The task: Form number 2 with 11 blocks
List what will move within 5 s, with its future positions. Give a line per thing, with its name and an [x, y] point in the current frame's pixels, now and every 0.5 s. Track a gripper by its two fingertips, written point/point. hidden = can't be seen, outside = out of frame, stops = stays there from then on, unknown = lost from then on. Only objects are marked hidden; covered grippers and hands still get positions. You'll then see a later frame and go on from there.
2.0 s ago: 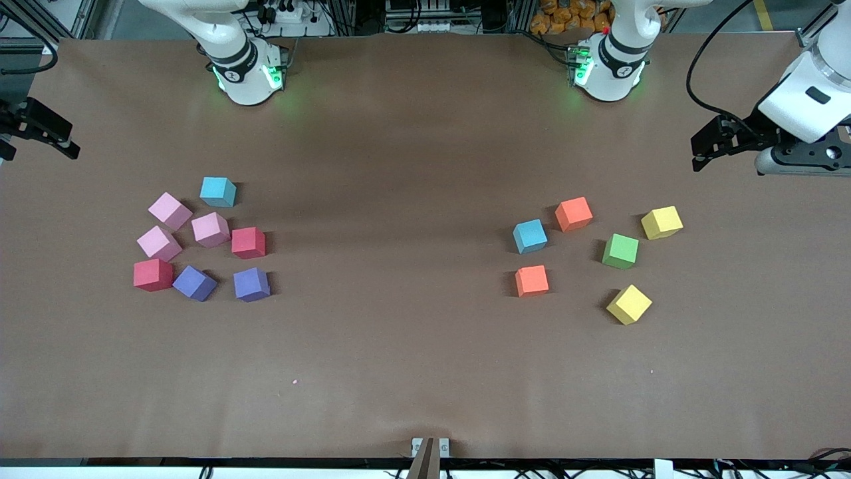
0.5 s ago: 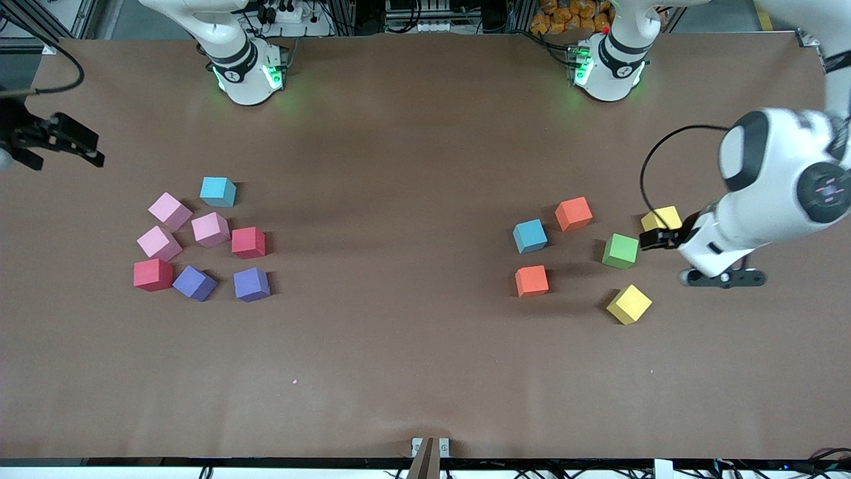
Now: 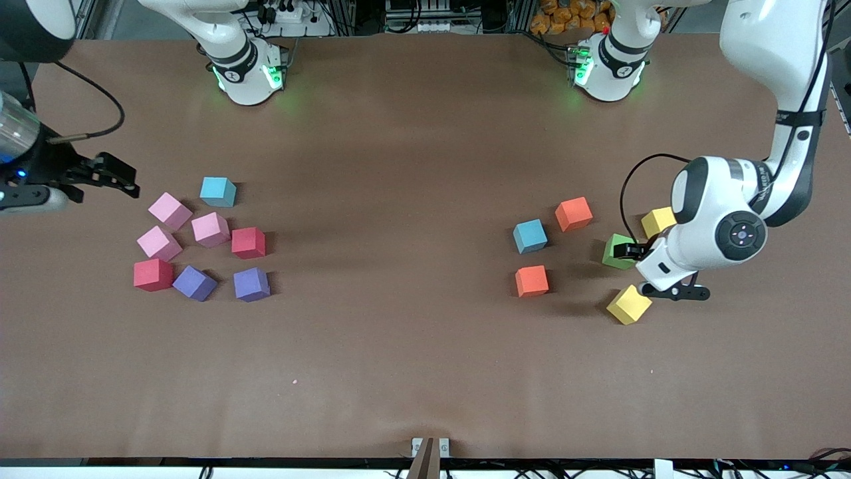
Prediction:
green cube: [620, 251] [620, 251] [620, 251] [616, 250] [608, 247] [591, 240] [544, 222] hidden hidden hidden hidden
purple cube: [251, 285] [251, 285] [251, 285] [251, 285] [251, 285] [251, 285] [251, 285] [250, 286] [246, 291] [235, 284] [229, 267]
robot's left gripper: [621, 256]/[660, 258] [617, 259]/[655, 264] [611, 260]/[648, 263] [600, 256]/[636, 260] [601, 256]/[626, 259] [579, 250]/[603, 252] [517, 226]/[539, 227] [451, 183]/[471, 182] [414, 170]/[433, 170] [402, 172]/[420, 169] [394, 173]/[423, 168]
robot's right gripper: [85, 198]/[136, 194] [133, 240]/[180, 234] [191, 289]/[232, 281] [212, 305]/[250, 294] [222, 296]/[257, 284] [230, 294]/[263, 282] [230, 293]/[263, 280] [235, 291]/[264, 281] [233, 296]/[254, 289] [220, 287]/[241, 279] [214, 269]/[236, 260]

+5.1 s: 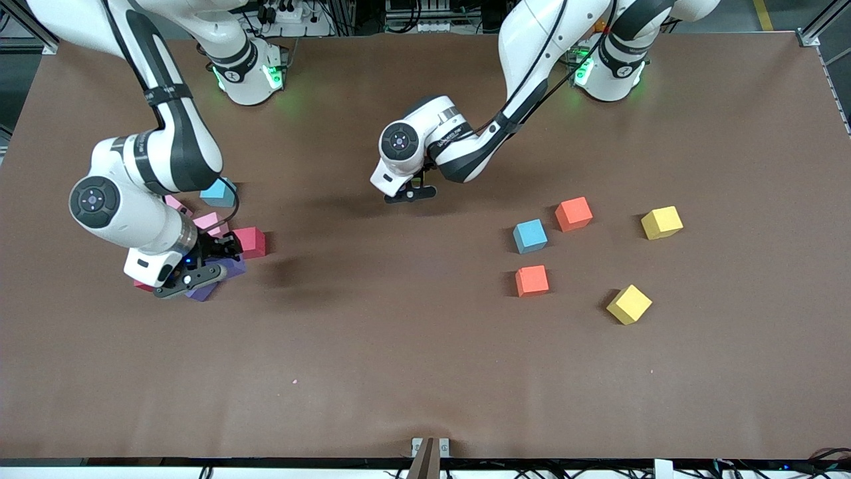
purple cube: [227, 263] [237, 257] hidden [382, 188] [384, 172] stops
light blue cube: [529, 236] [529, 236] [529, 236] [529, 236] [529, 236] [529, 236] [529, 236] [529, 237] [527, 236] [520, 225] [512, 213]
robot's left gripper: [391, 173]/[422, 168] [418, 210]/[453, 199] [482, 245]/[515, 228] [518, 248]/[549, 231] [518, 247]/[548, 231] [516, 242]/[546, 226] [516, 240]/[534, 230] [521, 248]/[536, 233] [527, 251]/[535, 230] [531, 234]/[534, 212] [513, 225]/[514, 203]
robot's right gripper: [213, 266]/[236, 258] [224, 260]/[244, 245] [325, 225]/[336, 206] [378, 190]/[384, 171] [380, 180]/[383, 162] [373, 180]/[375, 161] [383, 176]/[384, 158] [385, 175]/[385, 158] [387, 176]/[387, 159] [386, 180]/[387, 157] [375, 188]/[379, 158]

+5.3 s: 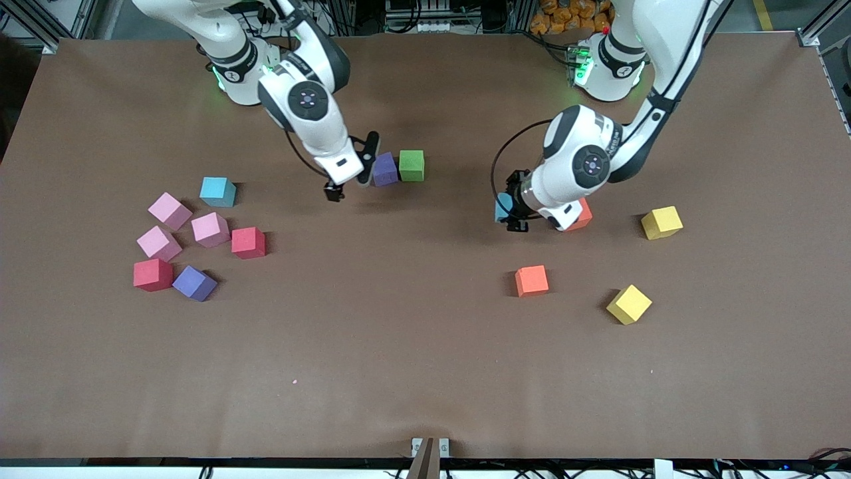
light blue cube: [508, 206] [485, 191] [462, 175] [441, 161] [438, 162] [435, 163] [433, 164] [433, 164] [433, 164] hidden hidden
red cube: [249, 242] [249, 242] [249, 242] [249, 242] [249, 244] [250, 246] [273, 237] [312, 222] [350, 207] [383, 198] [412, 195]
robot's left gripper: [503, 221]/[502, 199] [463, 195]/[461, 174] [445, 175]/[443, 156] [438, 174]/[436, 155] [431, 175]/[429, 157] [433, 183]/[430, 154] [434, 174]/[432, 143] [455, 184]/[453, 150] [525, 259]/[515, 223] [542, 305]/[531, 270] [540, 302]/[530, 268]
robot's right gripper: [339, 197]/[347, 165] [281, 226]/[298, 194] [232, 252]/[247, 219] [230, 263]/[237, 230] [247, 260]/[250, 227] [248, 261]/[251, 229] [237, 260]/[240, 240] [251, 249]/[259, 229] [330, 220]/[347, 205] [385, 185]/[406, 181] [414, 192]/[435, 194]

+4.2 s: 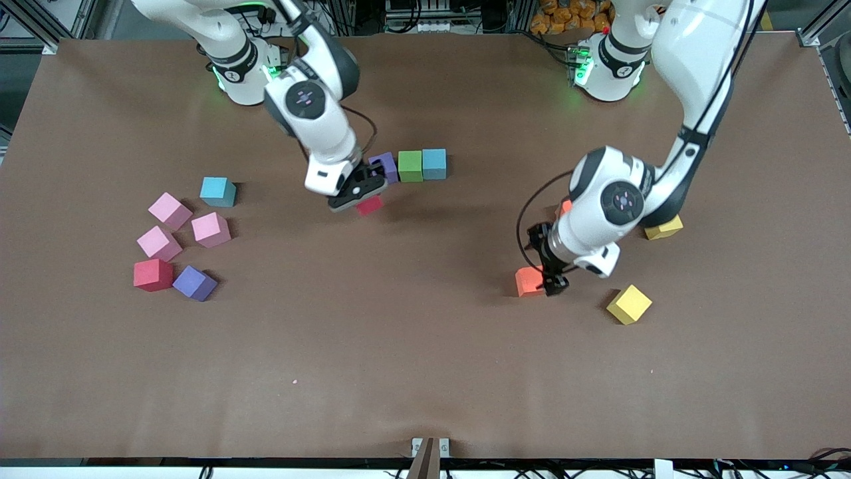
red cube: [368, 200] [397, 196] [426, 193] [431, 191] [433, 189] [433, 188] [433, 188] [433, 188] [433, 188] hidden hidden
orange cube: [532, 281] [531, 281] [531, 282] [530, 281] [529, 280] [528, 279] [523, 280] [518, 281] [476, 269] [457, 250] [440, 231]
robot's left gripper: [540, 288]/[528, 253] [540, 306]/[529, 271] [543, 299]/[533, 264] [543, 293]/[533, 258] [537, 291]/[528, 257] [535, 294]/[527, 260] [532, 290]/[527, 268] [523, 296]/[523, 274] [476, 279]/[487, 261] [433, 246]/[454, 239] [418, 225]/[439, 225]
robot's right gripper: [357, 202]/[377, 193] [402, 186]/[424, 186] [420, 192]/[440, 194] [423, 190]/[443, 192] [422, 191]/[442, 193] [423, 189]/[443, 190] [416, 187]/[449, 188] [406, 187]/[441, 188] [292, 215]/[331, 211] [198, 269]/[236, 254] [151, 306]/[183, 279]

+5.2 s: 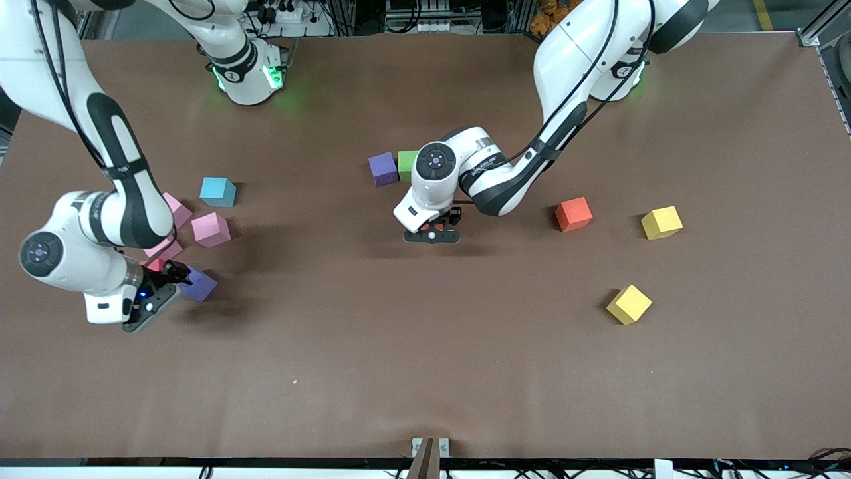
purple cube: [195, 283] [195, 283] [195, 283] [200, 283] [245, 278] [289, 274] [342, 257] [386, 231] [398, 222] [404, 217] [406, 215]
robot's left gripper: [419, 225]/[440, 225] [421, 217]/[441, 218] [420, 214]/[440, 215] [417, 215]/[450, 216] [454, 243]/[489, 234] [559, 296]/[588, 273] [621, 310]/[644, 282] [639, 312]/[659, 283] [631, 320]/[650, 291] [622, 316]/[641, 288] [620, 315]/[638, 290]
robot's right gripper: [157, 310]/[187, 283] [168, 307]/[195, 280] [176, 301]/[198, 271] [183, 300]/[204, 270] [192, 299]/[205, 280] [252, 298]/[260, 276] [345, 266]/[348, 244] [391, 239]/[390, 219] [400, 232]/[399, 212] [404, 228]/[404, 208] [407, 228]/[407, 209]

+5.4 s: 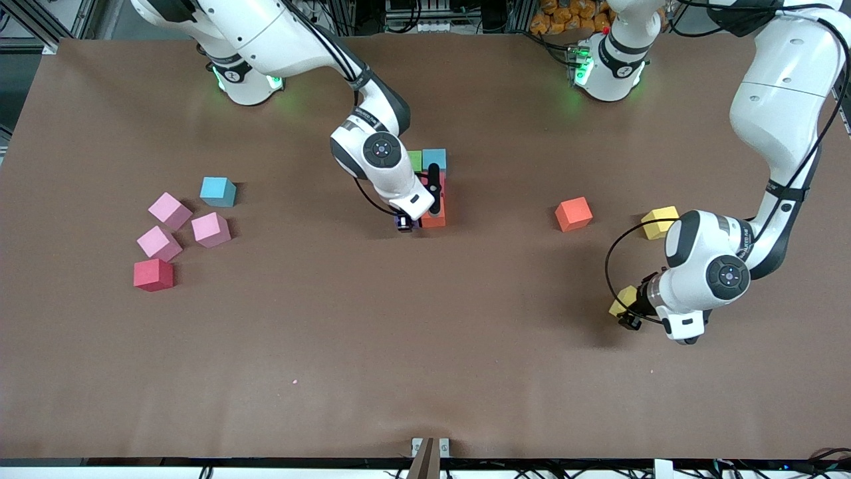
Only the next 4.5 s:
yellow cube: [629, 305] [607, 301] [571, 291] [531, 279] [505, 270] [478, 259] [431, 240] [389, 221] [373, 211] [369, 202]
robot's left gripper: [622, 318]/[632, 298] [605, 315]/[616, 294] [566, 306]/[575, 284] [523, 290]/[531, 268] [503, 279]/[510, 256] [478, 269]/[482, 246] [425, 247]/[427, 223] [382, 229]/[383, 207] [372, 221]/[373, 201] [368, 211]/[369, 191]
robot's right gripper: [409, 226]/[409, 207] [411, 228]/[411, 202] [406, 232]/[407, 201] [400, 230]/[402, 198] [369, 222]/[373, 188] [274, 249]/[289, 213] [171, 271]/[185, 234] [140, 272]/[153, 236] [108, 274]/[139, 247] [110, 274]/[147, 261]

